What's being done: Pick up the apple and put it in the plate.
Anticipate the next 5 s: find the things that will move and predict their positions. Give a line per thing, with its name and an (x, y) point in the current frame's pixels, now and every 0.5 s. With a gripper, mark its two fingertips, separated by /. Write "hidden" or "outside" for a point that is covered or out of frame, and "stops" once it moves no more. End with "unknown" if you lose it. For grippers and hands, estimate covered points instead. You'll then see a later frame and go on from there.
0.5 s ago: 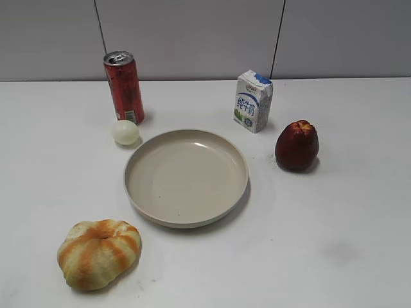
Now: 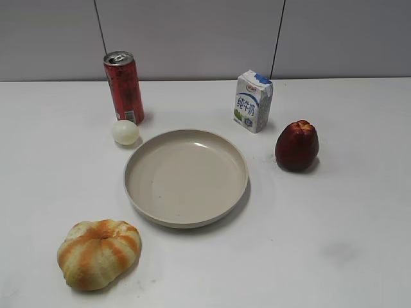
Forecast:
dark red apple: (297, 146) (297, 146) (297, 146) (297, 146) (297, 146) (265, 153) (228, 162) (201, 169) stops
black robot gripper: outside outside outside (320, 80)/(362, 74) (288, 136)/(323, 129) (252, 154)/(285, 144) (214, 164)/(246, 152) (196, 146)/(231, 132) (227, 57)/(273, 41) outside outside

